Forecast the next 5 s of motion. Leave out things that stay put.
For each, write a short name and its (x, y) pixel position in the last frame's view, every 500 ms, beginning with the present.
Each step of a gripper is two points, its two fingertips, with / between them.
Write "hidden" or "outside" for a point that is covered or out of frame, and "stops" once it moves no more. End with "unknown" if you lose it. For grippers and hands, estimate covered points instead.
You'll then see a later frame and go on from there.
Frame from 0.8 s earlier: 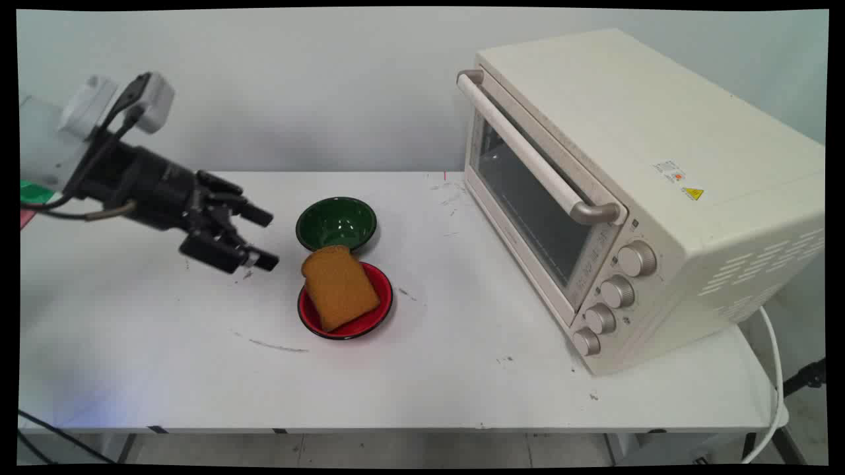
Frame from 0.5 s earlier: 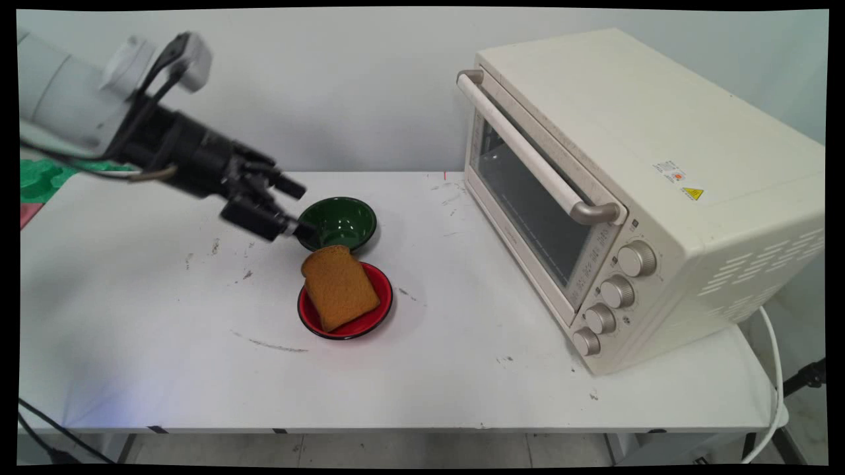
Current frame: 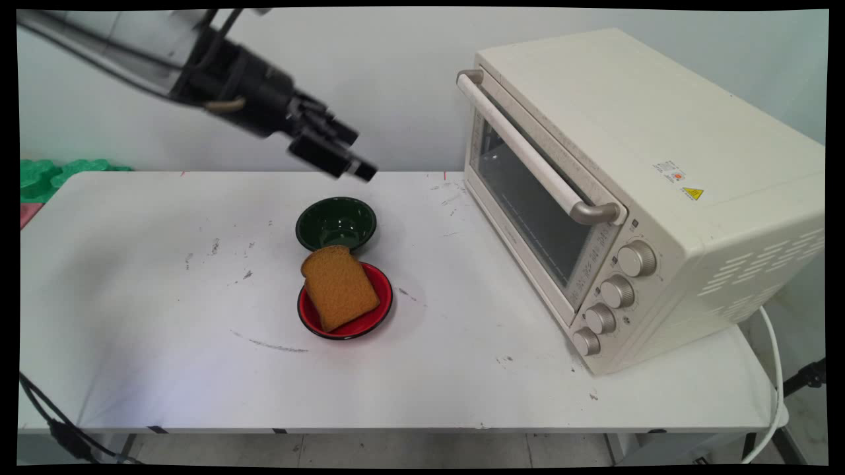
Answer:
glass oven door: (535, 205) (535, 205) (535, 205) (535, 205) (535, 205) (535, 205) (533, 205) (520, 206) (508, 208) (493, 214) (479, 220)
robot gripper: (374, 174)/(355, 139) (431, 125)/(413, 104) (462, 108)/(446, 94) (490, 94)/(475, 88) (500, 102)/(486, 100) (510, 110)/(497, 111) (516, 120)/(504, 124) (495, 136)/(484, 139) (474, 153)/(464, 156) (458, 171)/(447, 175) (441, 189)/(430, 194)

